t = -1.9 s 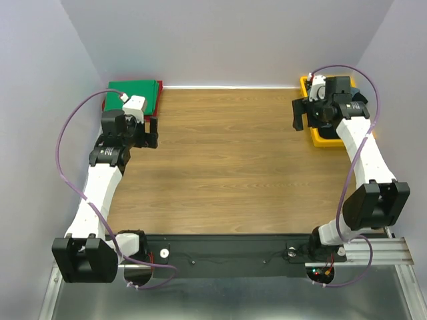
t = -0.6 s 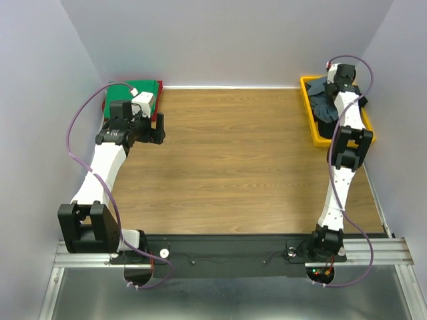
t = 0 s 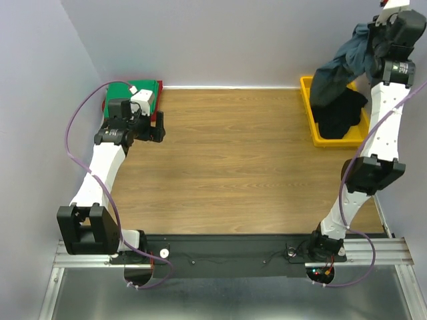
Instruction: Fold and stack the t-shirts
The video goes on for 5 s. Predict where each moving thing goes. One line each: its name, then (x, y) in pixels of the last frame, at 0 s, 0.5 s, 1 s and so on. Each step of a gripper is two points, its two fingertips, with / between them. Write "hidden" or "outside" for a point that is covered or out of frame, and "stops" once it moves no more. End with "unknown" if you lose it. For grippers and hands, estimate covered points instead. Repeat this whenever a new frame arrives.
blue-grey t-shirt: (343, 67) (299, 58) (231, 143) (206, 171) (206, 171) (206, 171) (206, 171) (206, 171) (206, 171) (206, 170) (212, 157)
robot's left gripper: (144, 128)/(164, 132) (142, 120)/(164, 125) (145, 119)/(166, 128) (169, 149)/(180, 160) (167, 154)/(178, 164) (159, 124)/(171, 133) (163, 118)/(176, 125) (165, 121)/(178, 127) (166, 121)/(179, 127) (173, 124)/(178, 126) (176, 121)/(176, 121)
robot's right gripper: (375, 32)/(377, 32) (338, 13)/(340, 13) (279, 128)/(294, 124) (288, 167)/(300, 163) (288, 166)/(299, 164) (290, 145)/(303, 142) (289, 148)/(302, 145) (290, 147)/(302, 144) (295, 155)/(307, 152) (299, 154)/(299, 154) (306, 115)/(306, 115)

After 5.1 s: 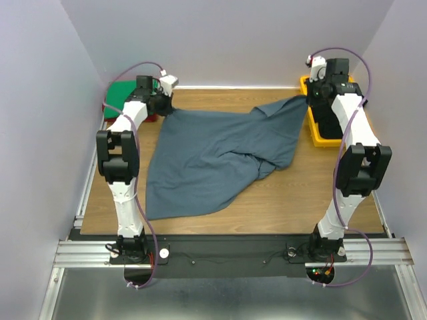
blue-grey t-shirt: (214, 153) (216, 120) (221, 98) (243, 97) (242, 106) (234, 79) (238, 55) (232, 98) (231, 112) (229, 140) (228, 147)
robot's left gripper: (171, 110)/(171, 110) (154, 66)/(154, 66) (151, 57)/(151, 57) (139, 61)/(139, 61) (150, 56)/(150, 56) (149, 12)/(149, 12) (155, 43)/(155, 43) (164, 88)/(164, 88) (161, 132)/(161, 132) (156, 171)/(156, 189) (182, 162)/(183, 175)
robot's right gripper: (310, 101)/(310, 101) (327, 59)/(327, 59) (344, 39)/(344, 39) (409, 15)/(409, 15) (365, 18)/(365, 18) outside (340, 16)/(340, 16) (313, 79)/(313, 79) (311, 128)/(311, 128) (305, 194)/(312, 172) (285, 174)/(290, 166)

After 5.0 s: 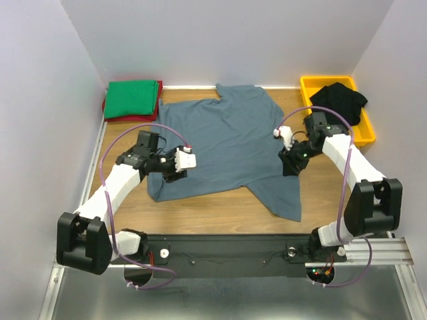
robot's left gripper: (185, 161)/(187, 175) (177, 147)/(184, 159) (163, 140)/(172, 152) (165, 143)/(173, 153) (165, 144)/(173, 154) (164, 142)/(173, 152) (164, 142)/(173, 152) (164, 142)/(173, 152) (163, 142)/(172, 152) (159, 159)/(165, 165) (148, 174)/(154, 181)
robot's right gripper: (283, 175)/(287, 168) (272, 216)/(273, 206) (271, 206)/(271, 206) (268, 172)/(268, 172) (273, 172)/(276, 165) (264, 185)/(264, 181) (265, 186)/(266, 181) (264, 185)/(264, 185) (250, 216)/(249, 210) (268, 191)/(270, 185) (280, 190)/(283, 184)

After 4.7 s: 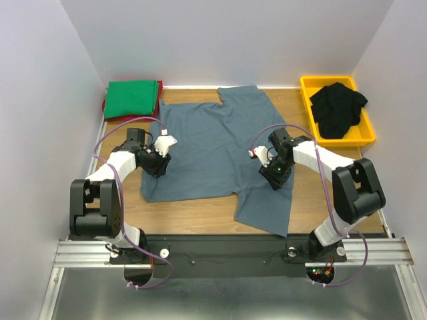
blue-grey t-shirt: (224, 153) (227, 156) (230, 159) (230, 159) (231, 161) (232, 164) stops
robot's left gripper: (158, 167)/(164, 173) (133, 176)/(140, 182) (120, 163)/(128, 169) (153, 146)/(160, 151) (155, 151)/(162, 155) (153, 166)/(158, 170) (147, 134)/(157, 143) (149, 102)/(165, 112) (149, 102)/(166, 111) (149, 104)/(165, 112) (160, 94)/(173, 102)
robot's right gripper: (274, 190)/(277, 184) (283, 191)/(286, 185) (288, 200)/(292, 193) (279, 172)/(283, 168) (282, 187)/(286, 182) (283, 204)/(286, 198) (283, 143)/(290, 137) (275, 105)/(284, 102) (270, 101)/(281, 99) (272, 102)/(275, 101) (273, 101)/(273, 101)

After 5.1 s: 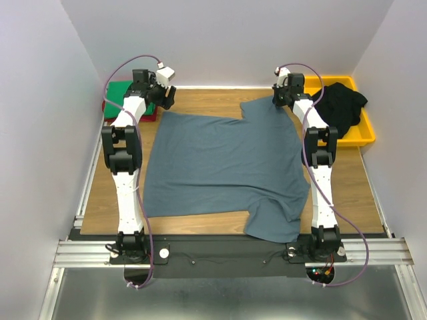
blue-grey t-shirt: (232, 167) (232, 167) (232, 167) (232, 166) (233, 164) (233, 160) (234, 159) (234, 163) (234, 170) (234, 174) (234, 176)
robot's left gripper: (161, 95)/(173, 103) (167, 108)/(174, 115) (168, 108)/(175, 114) (170, 113)/(170, 114) (170, 111)/(170, 111) (169, 103)/(169, 103) (164, 103)/(164, 103) (157, 113)/(157, 113) (158, 128)/(158, 128) (157, 138)/(157, 138) (159, 145)/(161, 149)
robot's right gripper: (273, 101)/(273, 101) (274, 102)/(274, 102) (274, 102)/(274, 102) (274, 102)/(274, 102) (277, 94)/(277, 94) (280, 83)/(280, 83) (285, 74)/(285, 74) (286, 87)/(286, 87) (285, 101)/(285, 101) (285, 119)/(285, 119) (283, 143)/(284, 142)

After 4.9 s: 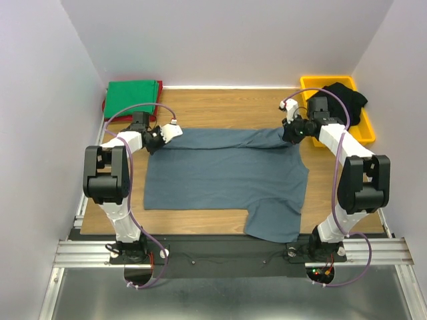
blue-grey t-shirt: (234, 176) (234, 176) (234, 176) (234, 176) (234, 176) (234, 176) (234, 176) (234, 176) (234, 176) (234, 171) (236, 158)
robot's left gripper: (159, 145)/(160, 147) (159, 142)/(162, 150) (183, 120)/(189, 131) (184, 127)/(191, 135) (182, 128)/(189, 136) (180, 128)/(187, 136) (180, 129)/(187, 137) (179, 131)/(186, 139) (176, 130)/(184, 136) (166, 134)/(174, 137) (169, 118)/(176, 122)
robot's right gripper: (283, 138)/(283, 138) (286, 159)/(290, 153) (276, 144)/(282, 141) (264, 134)/(270, 131) (259, 137)/(261, 136) (259, 144)/(259, 144) (252, 168)/(252, 168) (258, 162)/(263, 158) (281, 133)/(286, 132) (286, 137)/(290, 136) (284, 116)/(290, 115)

